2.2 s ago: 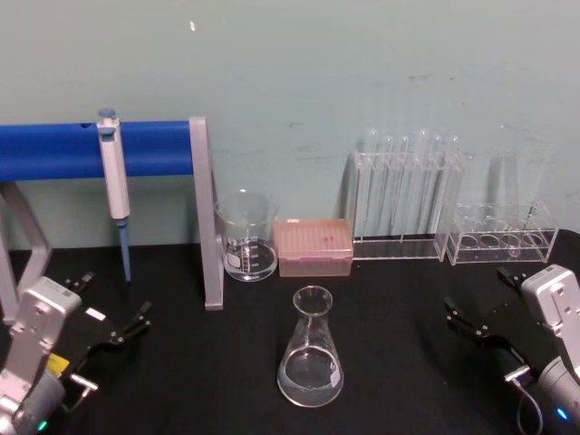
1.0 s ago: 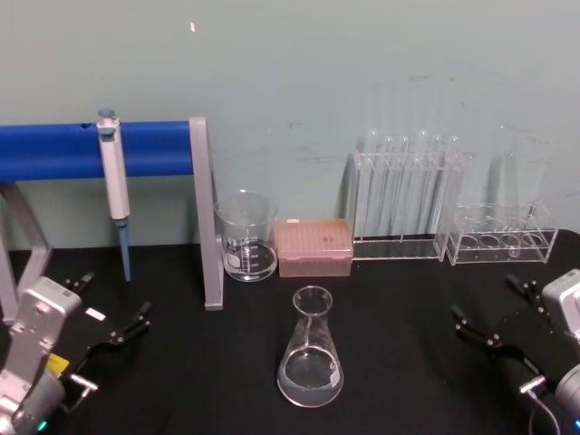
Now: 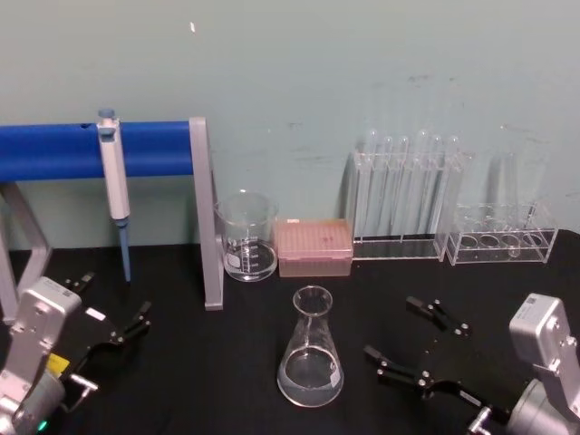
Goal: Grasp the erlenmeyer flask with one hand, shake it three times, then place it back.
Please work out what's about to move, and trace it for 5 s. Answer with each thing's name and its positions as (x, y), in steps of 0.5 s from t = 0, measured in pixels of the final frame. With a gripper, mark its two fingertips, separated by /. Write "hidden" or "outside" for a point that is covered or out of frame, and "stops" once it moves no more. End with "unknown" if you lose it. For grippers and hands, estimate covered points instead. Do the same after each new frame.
robot's right gripper: (374, 354)/(413, 307) (347, 348)/(385, 304) (327, 334)/(364, 294) (310, 330)/(344, 291) (303, 330)/(336, 291) (301, 333)/(334, 294) (299, 335)/(331, 296) (298, 335)/(331, 295) (298, 335)/(331, 295) (298, 334)/(331, 295) (302, 327)/(325, 300)

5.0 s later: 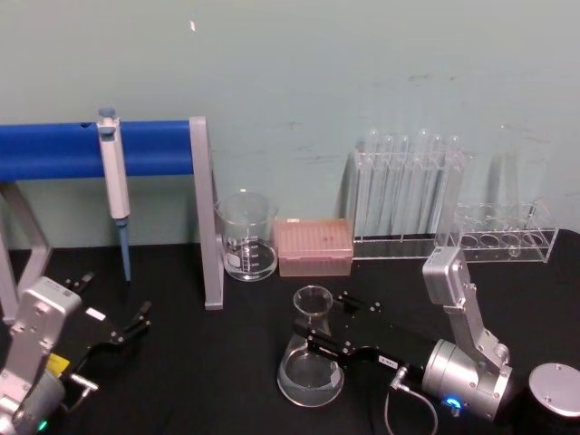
glass erlenmeyer flask: (311, 355) (312, 353) (311, 351) (309, 349) (309, 325) (327, 300) (339, 297) (317, 312) (265, 350) (281, 341) (315, 319)
robot's right gripper: (302, 327)/(325, 300) (307, 323)/(321, 305) (307, 323)/(322, 304) (306, 323)/(321, 304) (304, 299)/(320, 280) (330, 269)/(348, 252) (342, 266)/(361, 250) (327, 276)/(345, 258) (260, 320)/(276, 297) (242, 332)/(258, 307) (271, 304)/(288, 283)

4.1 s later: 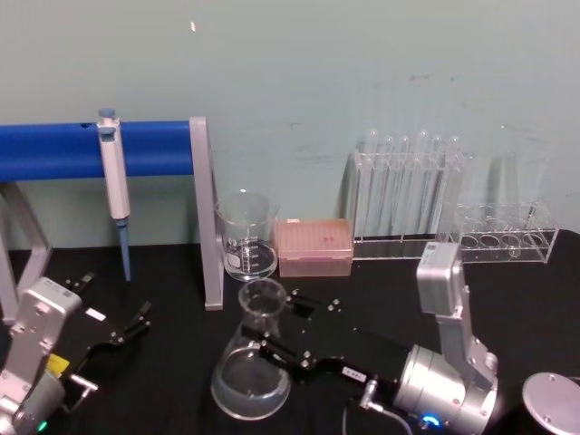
glass erlenmeyer flask: (254, 358) (288, 336) (322, 315) (364, 294) (422, 283) (420, 282) (356, 296) (288, 326) (259, 343) (276, 333) (347, 302)
robot's right gripper: (251, 326)/(267, 302) (243, 329)/(259, 305) (284, 295)/(303, 275) (368, 260)/(389, 245) (432, 251)/(455, 239) (438, 249)/(461, 239) (355, 264)/(375, 249) (279, 301)/(297, 281) (257, 314)/(273, 292) (273, 301)/(291, 280) (334, 268)/(354, 252)

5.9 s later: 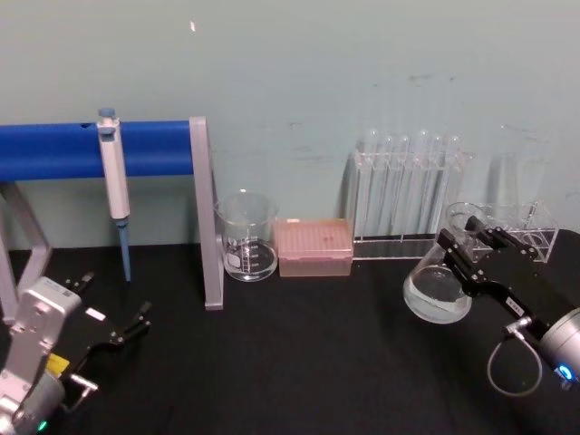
glass erlenmeyer flask: (445, 272) (430, 274) (392, 281) (353, 293) (326, 304) (316, 308) (315, 308) (314, 315) (310, 328) (306, 341) (305, 346)
robot's right gripper: (449, 239)/(472, 229) (436, 242)/(458, 232) (398, 248)/(419, 235) (354, 261)/(374, 246) (321, 275)/(340, 257) (316, 278)/(334, 260) (315, 276)/(334, 259) (314, 281)/(332, 263) (307, 299)/(325, 282) (302, 309)/(319, 292) (300, 317)/(316, 299)

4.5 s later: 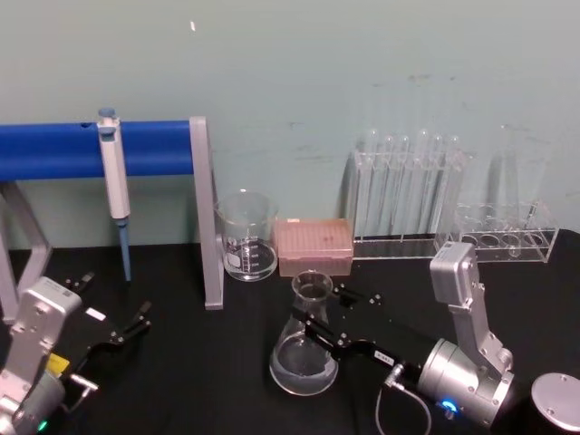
glass erlenmeyer flask: (306, 341) (305, 346) (304, 352) stops
robot's right gripper: (302, 309)/(319, 292) (300, 317)/(316, 299) (298, 324)/(314, 306) (297, 325)/(313, 308) (297, 328)/(313, 310) (297, 328)/(313, 310) (297, 328)/(314, 310) (296, 333)/(316, 310) (289, 341)/(324, 302) stops

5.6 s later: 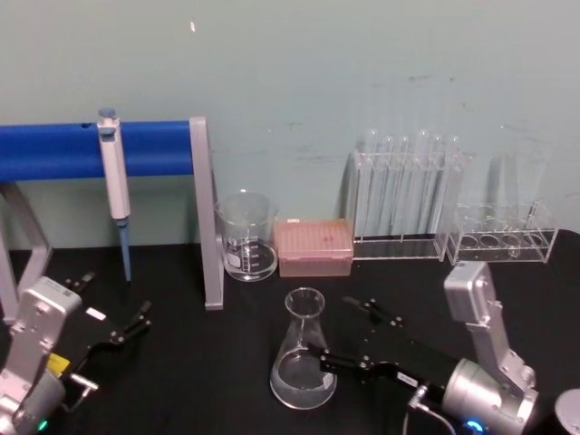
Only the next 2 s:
robot's right gripper: (314, 346)/(349, 307) (372, 317)/(415, 287) (392, 295)/(440, 268) (393, 292)/(441, 268) (392, 291)/(441, 267)

